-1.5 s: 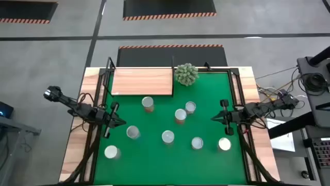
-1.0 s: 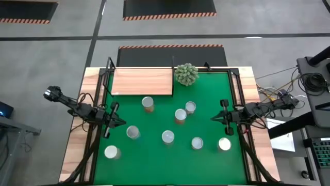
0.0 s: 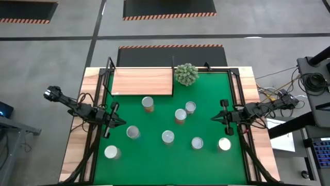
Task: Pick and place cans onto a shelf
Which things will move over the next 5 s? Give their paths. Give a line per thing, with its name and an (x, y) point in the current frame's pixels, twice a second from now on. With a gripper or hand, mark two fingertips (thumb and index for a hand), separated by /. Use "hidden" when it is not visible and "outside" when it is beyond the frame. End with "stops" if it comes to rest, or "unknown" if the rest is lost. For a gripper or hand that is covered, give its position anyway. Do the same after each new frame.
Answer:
robot's left gripper: (126, 123)/(126, 123) (126, 123)/(126, 123) (125, 122)/(125, 122) (117, 115)/(117, 115) (119, 113)/(119, 113) (141, 110)/(141, 110) (148, 115)/(148, 115) (152, 108)/(152, 108) (148, 100)/(150, 108) (146, 95)/(150, 106) (147, 95)/(150, 105)
robot's right gripper: (210, 121)/(210, 121) (210, 121)/(210, 121) (210, 120)/(210, 120) (214, 114)/(214, 114) (223, 104)/(223, 104) (219, 101)/(219, 101) (213, 97)/(213, 97) (212, 99)/(212, 99) stops

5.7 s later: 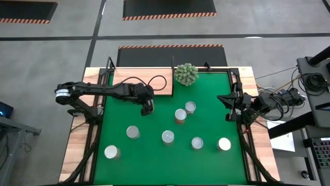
orange-labeled can: (148, 104) (150, 104) (149, 97) (148, 90) (147, 85) stops
robot's left gripper: (147, 96)/(150, 106) (148, 99)/(150, 108) (153, 86)/(153, 96) (147, 79)/(147, 89) (146, 78)/(147, 88) (147, 77)/(148, 87) (146, 78)/(147, 89) (146, 77)/(147, 87) (143, 82)/(143, 83) (141, 81)/(141, 81) (147, 88)/(147, 88)

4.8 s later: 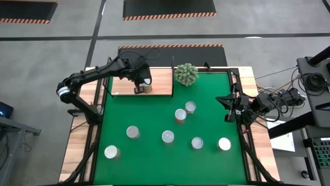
green-labeled can: (134, 133) (134, 133) hidden hidden hidden hidden hidden hidden hidden hidden (133, 72)
robot's left gripper: (144, 80)/(144, 80) (143, 110)/(143, 110) (134, 130)/(135, 132) (128, 128)/(138, 133) (127, 128)/(138, 134) (128, 127)/(137, 133) (133, 128)/(140, 136) (132, 105)/(134, 117) (132, 85)/(132, 97) (132, 72)/(132, 82) (128, 64)/(129, 75)

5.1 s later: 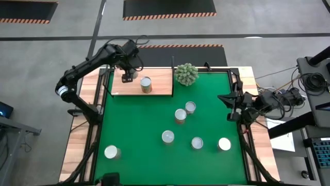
green-labeled can: (133, 72) (133, 73) (134, 74) (135, 75) (135, 76) (135, 76) (136, 75) (137, 74) (139, 73) (143, 72) (144, 71)
human hand: outside outside outside (101, 185)/(105, 172) (99, 185)/(102, 175) (96, 185)/(97, 180) outside (100, 185)/(101, 179) (100, 185)/(102, 179) (104, 185)/(106, 179) (108, 183)/(111, 173)
robot's left gripper: (130, 64)/(131, 74) (131, 61)/(132, 71) (132, 65)/(133, 75) (132, 66)/(134, 76) (132, 65)/(134, 75) (125, 73)/(125, 75) (127, 73)/(127, 73) (131, 64)/(131, 64) (130, 68)/(130, 68) (135, 67)/(135, 67) (133, 63)/(133, 63)

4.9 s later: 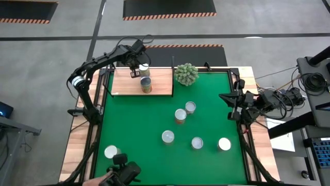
human hand: (108, 183)/(112, 172) (106, 183)/(106, 176) (105, 185)/(105, 179) (102, 185)/(103, 181) outside outside outside outside outside outside outside
robot's left gripper: (135, 66)/(135, 66) (144, 60)/(144, 60) (143, 67)/(143, 67) (142, 69)/(142, 69) (144, 71)/(144, 71) (144, 71)/(144, 71) (145, 73)/(145, 73) (139, 81)/(139, 81) (151, 92)/(151, 92) (141, 90)/(141, 90) (138, 90)/(138, 90)
robot's right gripper: (212, 99)/(212, 99) (212, 99)/(212, 99) (212, 99)/(212, 99) (212, 99)/(212, 99) (212, 99)/(212, 99) (212, 99)/(212, 99) (212, 99)/(212, 99) (212, 99)/(212, 99) (211, 98)/(211, 98) (197, 103)/(197, 103) (190, 108)/(190, 108)

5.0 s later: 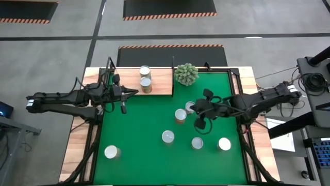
red-labeled can: (180, 116) (180, 116) (180, 116) (180, 116) (177, 116) (175, 117) (171, 113) (160, 96) (156, 79) (159, 83) (158, 85)
robot's left gripper: (138, 90)/(138, 90) (139, 90)/(139, 90) (139, 90)/(139, 90) (139, 90)/(139, 90) (139, 90)/(139, 90) (139, 90)/(139, 90) (139, 90)/(139, 90) (131, 78)/(131, 78) (128, 79)/(128, 79) stops
robot's right gripper: (190, 108)/(190, 108) (187, 115)/(187, 115) (186, 117)/(187, 109) (183, 121)/(183, 110) (179, 122)/(180, 111) (176, 121)/(177, 112) (172, 119)/(173, 110) (160, 99)/(165, 90) (157, 82)/(162, 74) (159, 86)/(164, 79) (159, 89)/(164, 82)

